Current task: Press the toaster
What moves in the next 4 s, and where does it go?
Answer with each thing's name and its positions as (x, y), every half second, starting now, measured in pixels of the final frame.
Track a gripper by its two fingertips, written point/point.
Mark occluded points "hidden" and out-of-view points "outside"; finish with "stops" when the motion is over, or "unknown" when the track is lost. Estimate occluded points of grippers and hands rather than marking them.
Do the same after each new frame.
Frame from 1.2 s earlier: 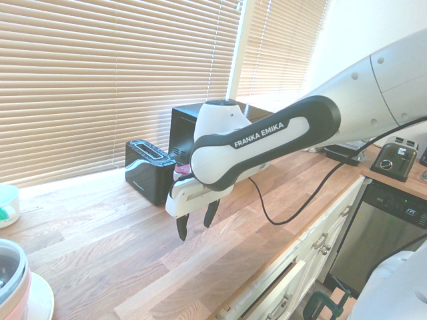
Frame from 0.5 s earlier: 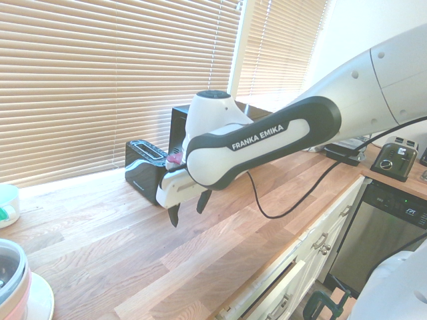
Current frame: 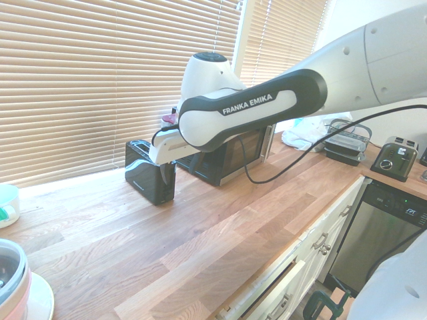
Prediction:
Franka gripper with black fingers: (166, 185)/(191, 173) (165, 178)/(188, 167) (164, 172)/(185, 161) (163, 166)/(183, 156) (163, 164)/(180, 156) (166, 163)/(176, 157) (168, 164)/(174, 161) (169, 168)/(174, 166) (170, 172)/(173, 171)

